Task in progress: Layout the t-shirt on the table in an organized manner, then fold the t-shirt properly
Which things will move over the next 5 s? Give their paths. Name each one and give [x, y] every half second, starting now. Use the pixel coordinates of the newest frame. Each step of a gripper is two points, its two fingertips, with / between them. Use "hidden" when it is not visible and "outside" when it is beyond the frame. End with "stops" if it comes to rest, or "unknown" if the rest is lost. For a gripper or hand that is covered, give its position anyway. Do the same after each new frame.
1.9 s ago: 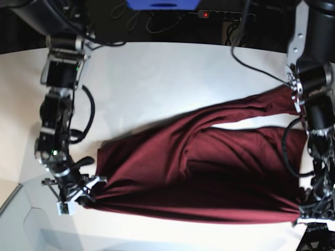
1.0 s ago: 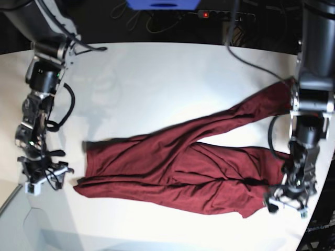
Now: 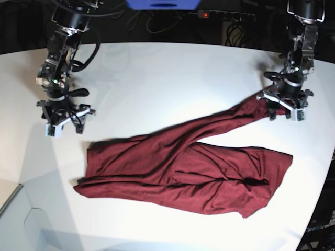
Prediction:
dark red t-shirt: [191, 167] [191, 168] [187, 177] [187, 178] [187, 177] [187, 177] [187, 177] [187, 177] [201, 168] [210, 162] [210, 162]
robot's left gripper: [284, 119]/[270, 121] [277, 114]/[272, 114] [290, 233]/[289, 233] [247, 246]/[230, 250] [288, 190]/[272, 196] [295, 157]/[280, 164] [293, 154]/[279, 160] [286, 156]/[286, 156] [300, 130]/[299, 130] [323, 111]/[323, 111] [330, 113]/[317, 122]
robot's right gripper: [81, 135]/[64, 131] [82, 131]/[65, 128] [81, 133]/[65, 129] [75, 137]/[57, 134] [76, 134]/[58, 131] [75, 133]/[58, 130] [76, 126]/[59, 123] [76, 123]/[59, 120] [76, 125]/[59, 122] [99, 119]/[81, 119] [101, 117]/[82, 117]

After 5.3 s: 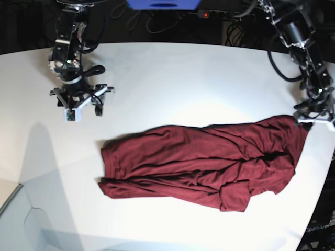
dark red t-shirt: [210, 162] [211, 161] [216, 158] [221, 155] [221, 154] [223, 151] [222, 137] [220, 124] stops
robot's left gripper: [319, 119]/[306, 131] [303, 128]/[296, 132] [313, 123]/[313, 124] [313, 122]/[312, 123] [313, 122]/[312, 122] [321, 119]/[320, 119] [333, 116]/[333, 116] outside outside [334, 125]/[333, 125] [334, 126]/[333, 126]
robot's right gripper: [100, 116]/[82, 116] [99, 117]/[81, 117] [105, 140]/[84, 139] [135, 147]/[114, 150] [131, 142]/[116, 144] [113, 152]/[111, 153] [100, 132]/[98, 133] [91, 159]/[89, 159] [100, 171]/[98, 172] [102, 178]/[88, 179] [144, 131]/[125, 135]

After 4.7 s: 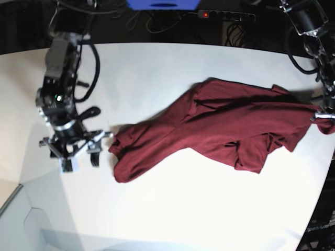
robot's left gripper: [333, 124]/[332, 125] [334, 126]/[333, 127] [334, 127]/[333, 128] [320, 183]/[319, 183] [317, 196]/[316, 197] [316, 195]/[315, 196] [316, 193]/[315, 193] [316, 192]/[315, 193] [316, 203]/[315, 203] [316, 202]/[315, 203] [312, 203]/[312, 204]
robot's right gripper: [98, 169]/[79, 171] [178, 114]/[160, 121] [189, 109]/[173, 117] [211, 96]/[195, 107] [229, 90]/[215, 102] [224, 98]/[218, 104] [223, 88]/[222, 88] [202, 77]/[201, 78] [233, 89]/[233, 90] [235, 77]/[235, 78] [243, 61]/[243, 62]

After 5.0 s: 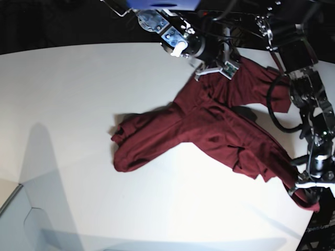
dark red t-shirt: [218, 122] [223, 123] [228, 124] [230, 124] [225, 124] [212, 125] [199, 126] [192, 127] [191, 126] [192, 121] [193, 118]
robot's left gripper: [312, 203]/[312, 204] outside [327, 166]/[326, 166] [333, 146]/[333, 147] outside outside [310, 134]/[310, 134] [301, 129]/[301, 129] [315, 133]/[314, 134] [304, 115]/[304, 115] [306, 124]/[306, 124]
robot's right gripper: [243, 61]/[243, 62] [235, 68]/[235, 68] [191, 102]/[190, 102] [137, 141]/[124, 145] [148, 124]/[136, 128] [111, 140]/[109, 140] [90, 144]/[88, 144] [73, 144]/[72, 144] [69, 139]/[63, 138] [53, 128]/[43, 124] [52, 120]/[40, 116]

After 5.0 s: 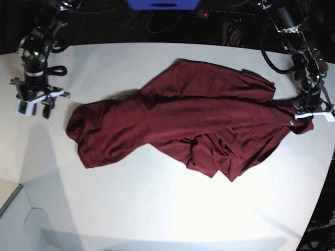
dark red t-shirt: [193, 118] [190, 119] [191, 123] [192, 121] [194, 119] [195, 116] [196, 114] stops
robot's left gripper: [306, 124]/[306, 124] [299, 159]/[298, 160] [306, 177]/[306, 177] [300, 157]/[299, 158] [299, 148]/[298, 149] [315, 121]/[315, 121] [312, 104]/[305, 115] [311, 158]/[303, 169] [268, 184]/[256, 193] [255, 169]/[241, 175] [255, 169]/[254, 170]
robot's right gripper: [52, 120]/[40, 116] [143, 108]/[142, 108] [197, 91]/[196, 91] [206, 74]/[205, 74] [200, 66]/[199, 66] [178, 83]/[177, 83] [178, 82]/[177, 83] [178, 84]/[177, 84] [146, 94]/[146, 95] [143, 99]/[142, 99] [142, 100]/[142, 100]

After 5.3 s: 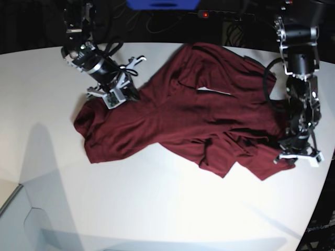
dark red t-shirt: [199, 113] [210, 109] [210, 109] [210, 109] [210, 109] [211, 109] [212, 111] [217, 115] [220, 116] stops
robot's left gripper: [285, 168]/[285, 168] [299, 127]/[299, 128] [314, 129]/[306, 137] [252, 184]/[240, 188] [250, 172]/[238, 176] [238, 156]/[231, 157] [257, 209]/[256, 209] [277, 211]/[276, 212] [293, 183]/[292, 183] [292, 174]/[291, 175] [290, 163]/[289, 164]
robot's right gripper: [139, 101]/[139, 101] [141, 106]/[140, 107] [141, 110]/[141, 110] [142, 110]/[141, 110] [139, 106]/[138, 107] [139, 108]/[138, 108] [139, 108]/[138, 108] [139, 109]/[138, 110] [128, 136]/[127, 136] [137, 170]/[122, 178] [141, 180]/[126, 184]

